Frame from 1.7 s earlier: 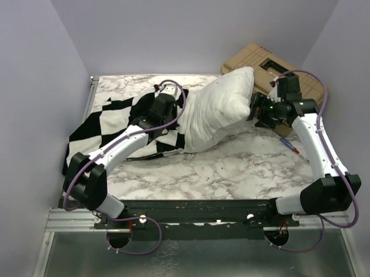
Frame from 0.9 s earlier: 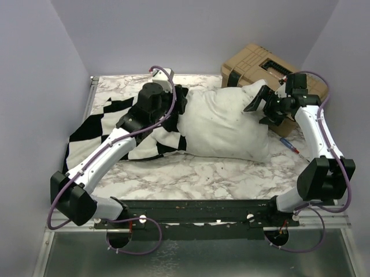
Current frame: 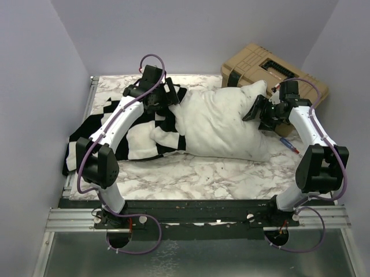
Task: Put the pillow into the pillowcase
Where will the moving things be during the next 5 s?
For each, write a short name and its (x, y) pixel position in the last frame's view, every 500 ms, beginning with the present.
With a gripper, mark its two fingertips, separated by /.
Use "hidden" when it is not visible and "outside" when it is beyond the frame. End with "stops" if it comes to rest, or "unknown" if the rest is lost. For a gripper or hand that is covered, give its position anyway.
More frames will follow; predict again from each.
white pillow: (215, 123) (215, 123) (215, 123) (215, 121) (212, 117) (218, 115) (226, 117) (226, 119) (225, 118) (225, 112) (210, 89)
black and white checkered pillowcase: (127, 128) (127, 128) (128, 128) (137, 125) (167, 119) (165, 121) (160, 122) (160, 122) (160, 121) (162, 113) (170, 90)
robot's left gripper: (160, 109)/(177, 101) (146, 94)/(163, 84) (169, 113)/(173, 111) (194, 87)/(194, 87) (253, 92)/(253, 92) (210, 84)/(210, 84) (197, 85)/(197, 85) (195, 87)/(195, 87) (194, 77)/(194, 77) (222, 62)/(222, 62) (269, 70)/(269, 70)
robot's right gripper: (244, 119)/(256, 127) (242, 118)/(255, 127) (243, 118)/(257, 128) (244, 114)/(247, 118) (225, 109)/(225, 109) (234, 84)/(238, 90) (233, 92)/(248, 97) (206, 113)/(220, 114) (200, 115)/(200, 115) (204, 91)/(204, 91) (193, 85)/(193, 85)

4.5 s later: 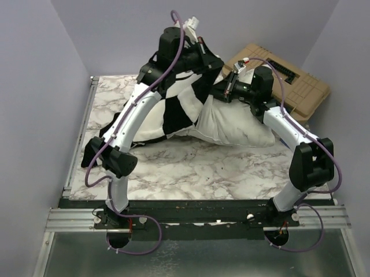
white pillow: (225, 112) (210, 89) (194, 66) (223, 107) (235, 138) (242, 150) (243, 150) (241, 150) (233, 144) (224, 138) (224, 139)
black and white checkered pillowcase: (162, 113) (171, 90) (179, 68) (174, 108) (183, 118) (181, 119) (174, 120) (172, 118) (179, 104) (190, 91) (191, 95)
robot's left gripper: (223, 62)/(223, 62) (270, 71)/(270, 71) (296, 86)/(296, 86) (222, 61)/(222, 61) (257, 109)/(257, 109) (240, 96)/(240, 96) (210, 88)/(210, 88) (214, 70)/(214, 70) (237, 81)/(237, 81) (247, 108)/(266, 104) (164, 119)/(182, 110)
robot's right gripper: (204, 91)/(204, 91) (193, 85)/(193, 85) (187, 78)/(187, 78) (202, 86)/(202, 86) (220, 125)/(220, 125) (232, 120)/(248, 127) (221, 128)/(231, 132) (199, 138)/(210, 141) (194, 124)/(194, 124) (190, 113)/(190, 113) (188, 114)/(188, 114)

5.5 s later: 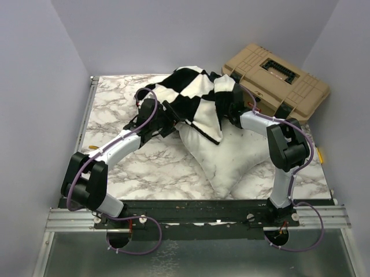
white pillow: (224, 140) (224, 139) (224, 132) (225, 129) stops
black and white checkered pillowcase: (192, 99) (191, 99) (186, 101) (181, 105) (183, 108) (186, 108) (188, 106) (184, 105) (180, 103) (175, 103) (173, 105)
robot's left gripper: (176, 127)/(186, 117) (183, 120)/(183, 120) (195, 131)/(195, 131) (202, 147)/(202, 147) (182, 122)/(200, 120) (153, 141)/(164, 130) (195, 116)/(195, 116) (178, 129)/(194, 126) (196, 117)/(215, 125) (193, 100)/(193, 100) (200, 90)/(200, 90)
robot's right gripper: (188, 113)/(188, 113) (189, 111)/(189, 111) (193, 98)/(193, 98) (192, 98)/(192, 98) (194, 104)/(194, 104) (194, 102)/(194, 102) (196, 95)/(196, 95) (195, 88)/(195, 88) (196, 92)/(196, 92) (197, 91)/(197, 91) (198, 72)/(198, 78)

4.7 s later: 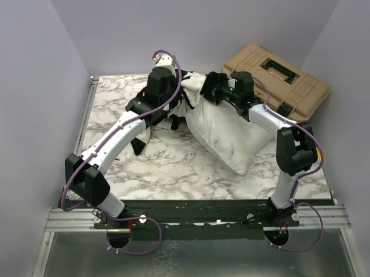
white pillow: (225, 127) (226, 128) (227, 130) (227, 124) (295, 78) (220, 78) (228, 92) (232, 108) (236, 109) stops
black and white checkered pillowcase: (172, 104) (173, 105) (173, 106) (178, 104) (220, 137) (232, 178) (233, 180) stops
robot's left gripper: (184, 88)/(184, 88) (201, 91)/(201, 91) (209, 104)/(209, 104) (225, 118)/(225, 118) (280, 79)/(280, 79) (225, 110)/(225, 110) (140, 112)/(158, 109) (170, 94)/(192, 90) (195, 99)/(202, 92) (183, 115)/(195, 110) (217, 118)/(232, 116)
robot's right gripper: (198, 90)/(198, 90) (200, 65)/(208, 76) (261, 123)/(275, 136) (251, 121)/(251, 121) (274, 39)/(274, 39) (186, 59)/(186, 59) (177, 77)/(186, 76) (183, 97)/(195, 98) (188, 97)/(201, 100) (190, 92)/(202, 97) (189, 91)/(201, 96)

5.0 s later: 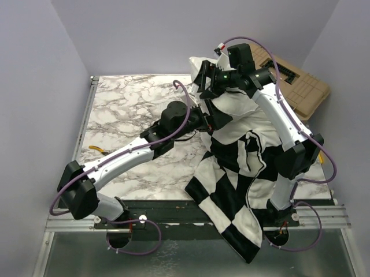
white pillow: (236, 109) (247, 92) (224, 87) (172, 105) (133, 130) (155, 106) (170, 113) (163, 129) (157, 133) (156, 129) (159, 127)
black and white checkered pillowcase: (234, 182) (234, 182) (233, 179) (220, 178) (204, 179) (214, 116) (220, 109) (220, 114) (219, 114) (215, 114) (217, 118)
robot's left gripper: (216, 118)/(231, 116) (233, 77)/(233, 77) (257, 15)/(257, 15) (128, 80)/(128, 80) (101, 118)/(101, 118) (128, 106)/(128, 106) (138, 136)/(158, 137) (129, 120)/(153, 116) (162, 144)/(169, 144) (170, 134)/(170, 134) (172, 122)/(172, 122)
robot's right gripper: (189, 91)/(201, 96) (225, 41)/(235, 50) outside (255, 78)/(268, 87) (194, 147)/(204, 150) (200, 78)/(200, 78) (199, 80)/(214, 82) (197, 112)/(204, 112) (196, 117)/(196, 117) (185, 126)/(185, 126) (179, 121)/(183, 122)

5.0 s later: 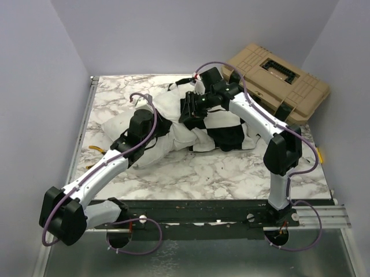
white pillow: (159, 127) (158, 130) (157, 134) (159, 138) (168, 153) (162, 144) (159, 136) (158, 136) (158, 133) (159, 124) (162, 123)
black and white checkered pillowcase: (217, 118) (217, 119) (216, 119) (209, 115) (180, 103) (175, 95) (177, 91) (179, 88) (182, 87) (185, 88) (190, 87)
robot's left gripper: (172, 122)/(172, 122) (172, 135)/(172, 135) (176, 142)/(176, 142) (177, 143)/(177, 143) (181, 129)/(181, 129) (173, 122)/(173, 122) (172, 117)/(172, 117) (170, 109)/(178, 106) (192, 116)/(195, 116) (182, 111)/(182, 111) (199, 105)/(199, 105)
robot's right gripper: (179, 121)/(184, 122) (182, 88)/(198, 88) (186, 96)/(190, 96) (172, 88)/(172, 88) (160, 118)/(164, 119) (194, 112)/(209, 113) (196, 130)/(205, 131) (191, 124)/(191, 124) (190, 124)/(190, 124) (191, 123)/(191, 123) (197, 134)/(198, 134)

